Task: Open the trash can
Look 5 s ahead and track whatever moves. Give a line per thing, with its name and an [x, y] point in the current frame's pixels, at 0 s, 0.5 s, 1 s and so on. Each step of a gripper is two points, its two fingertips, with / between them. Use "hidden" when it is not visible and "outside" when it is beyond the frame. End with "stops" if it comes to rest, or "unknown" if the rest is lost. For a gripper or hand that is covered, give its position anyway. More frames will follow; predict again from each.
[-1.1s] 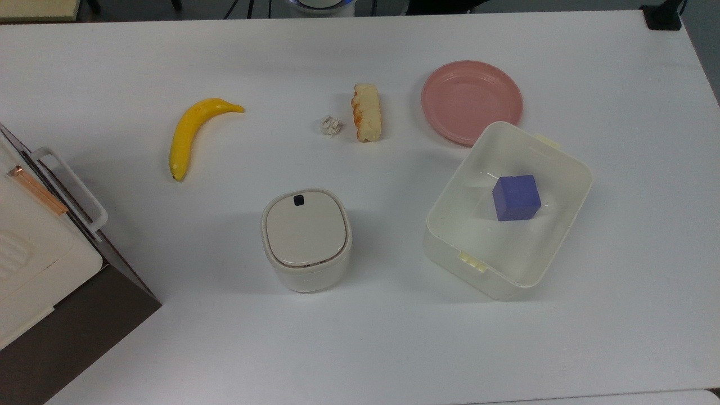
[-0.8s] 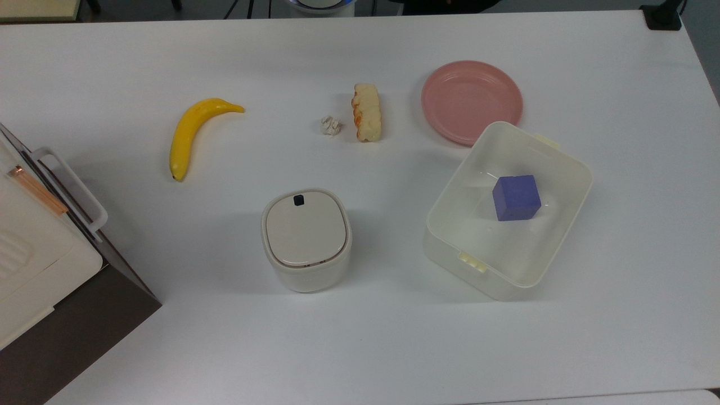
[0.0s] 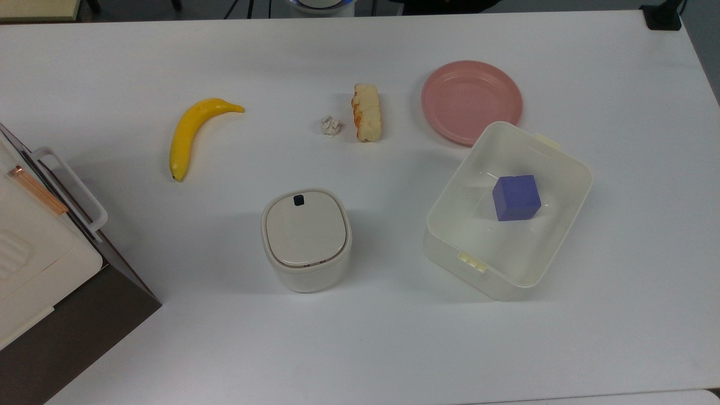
gripper: outside outside outside outside outside [186, 14]/[245, 24] [232, 120]/[265, 135] [282, 180]/[283, 180] [305, 213]/[305, 213] stops

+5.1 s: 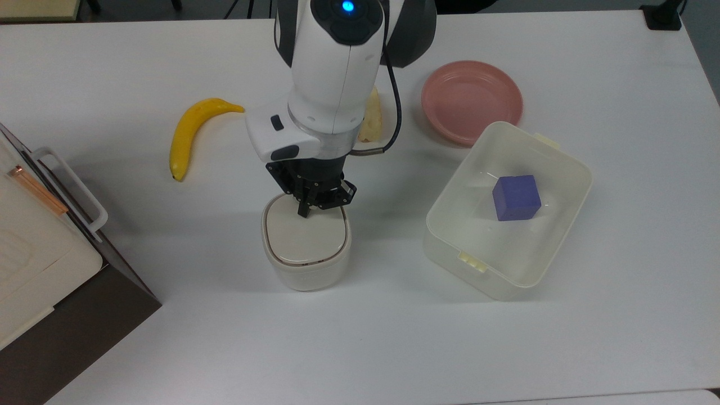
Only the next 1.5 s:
gripper: [306, 211]/[306, 212] [305, 159]/[306, 159] [261, 65]/[261, 65] outside

